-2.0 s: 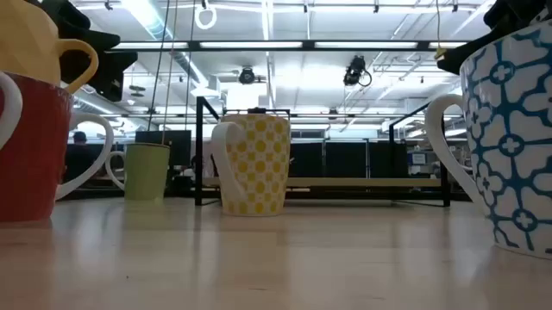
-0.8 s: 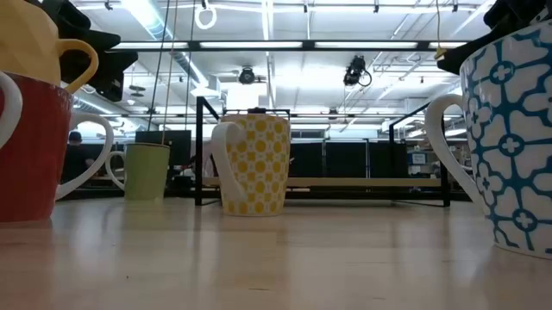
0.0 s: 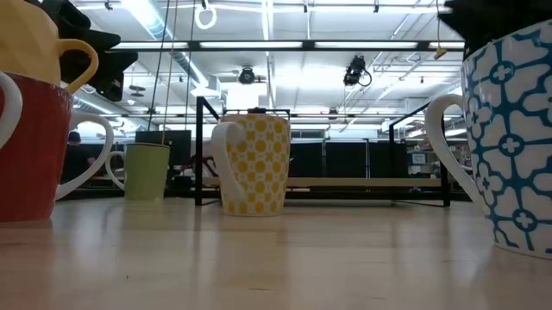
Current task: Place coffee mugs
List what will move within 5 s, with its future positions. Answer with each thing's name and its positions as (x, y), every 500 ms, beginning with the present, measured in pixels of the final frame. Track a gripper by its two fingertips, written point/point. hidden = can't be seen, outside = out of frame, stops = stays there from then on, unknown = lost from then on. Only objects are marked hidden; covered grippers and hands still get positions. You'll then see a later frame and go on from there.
robot's right gripper: outside/(439, 9) outside outside outside outside outside outside outside outside outside outside

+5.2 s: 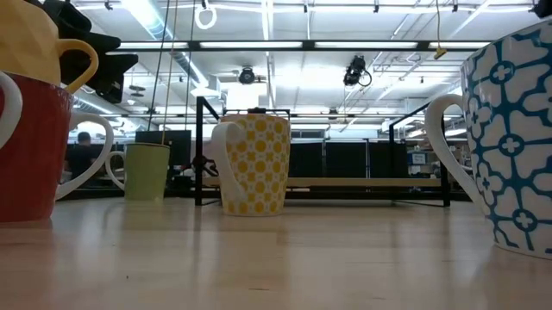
light blue mug: hidden hidden (376, 28) (371, 72) (371, 123) (375, 142) (378, 149) (380, 155) stops
robot's right gripper: outside outside (395, 20)/(396, 21) (378, 69)/(378, 69) (373, 118)/(374, 118) (378, 132)/(378, 133) (378, 142)/(378, 142) (383, 141)/(384, 142) stops

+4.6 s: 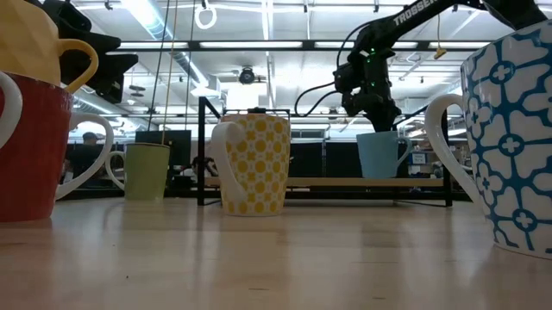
solid yellow mug: (24, 53) (24, 53) (24, 53) (24, 53) (24, 53) (24, 53) (24, 53) (24, 53) (23, 53) (18, 45) (20, 28)
robot's left gripper: (136, 60)/(119, 44) (136, 60)/(119, 44) (136, 60)/(119, 44) (136, 40)/(118, 22) (136, 3)/outside (70, 22)/outside outside outside outside outside outside
robot's right gripper: (383, 141)/(383, 142) (381, 141)/(384, 141) (379, 141)/(383, 142) (376, 141)/(380, 142) (371, 119)/(375, 121) (358, 101)/(361, 105) (352, 97)/(354, 101) stops

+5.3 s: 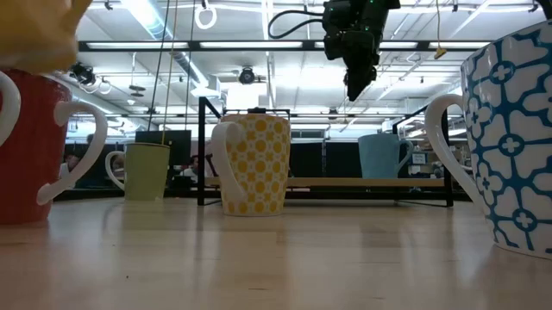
solid yellow mug: (26, 17) hidden hidden (276, 0) (298, 33) (288, 95) (278, 126) (276, 139) (284, 148) stops
robot's left gripper: outside outside outside (267, 9)/(268, 4) (291, 33)/(292, 30) (275, 101)/(276, 99) (252, 134)/(253, 133) (259, 137)/(260, 136) (267, 137)/(270, 135) (273, 125)/(276, 122) (257, 51)/(259, 46)
robot's right gripper: (350, 96)/(351, 99) (355, 97)/(357, 100) (367, 70)/(368, 74) (378, 48)/(379, 53) (379, 48)/(380, 53) (378, 47)/(380, 52) (375, 37)/(376, 43) (375, 33)/(375, 40) (375, 33)/(375, 40) (372, 32)/(371, 38) (360, 28)/(360, 34)

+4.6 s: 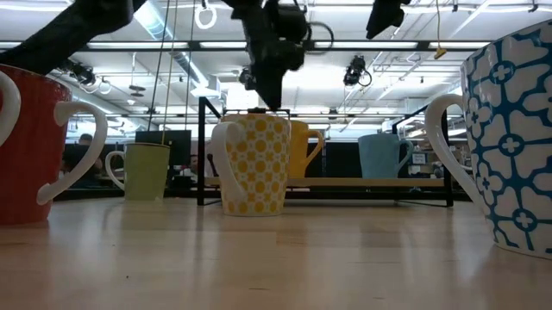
solid yellow mug: (287, 149) (287, 149) (287, 149) (287, 149) (286, 149) (286, 149) (302, 145) (330, 137) (357, 130) (378, 138) (393, 147)
robot's left gripper: (273, 109)/(276, 105) (250, 38)/(251, 32) (248, 11)/(249, 3) (202, 3)/outside (174, 57)/(172, 51) stops
robot's right gripper: (368, 31)/(368, 37) (351, 25)/(351, 32) (322, 51)/(322, 56) (296, 80)/(296, 84) (272, 115)/(272, 116) (274, 133)/(274, 134) (275, 134)/(275, 134) (300, 125)/(300, 125) (341, 116)/(341, 116) (364, 125)/(364, 125) (377, 135)/(376, 135)

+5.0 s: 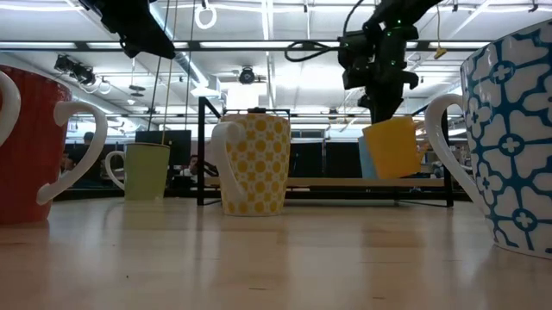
robot's right gripper: (377, 135)/(376, 135) (375, 137)/(374, 137) (375, 137)/(373, 137) (376, 136)/(372, 138) (376, 122)/(372, 123) (378, 77)/(376, 81) (404, 7)/(397, 21) outside outside outside outside

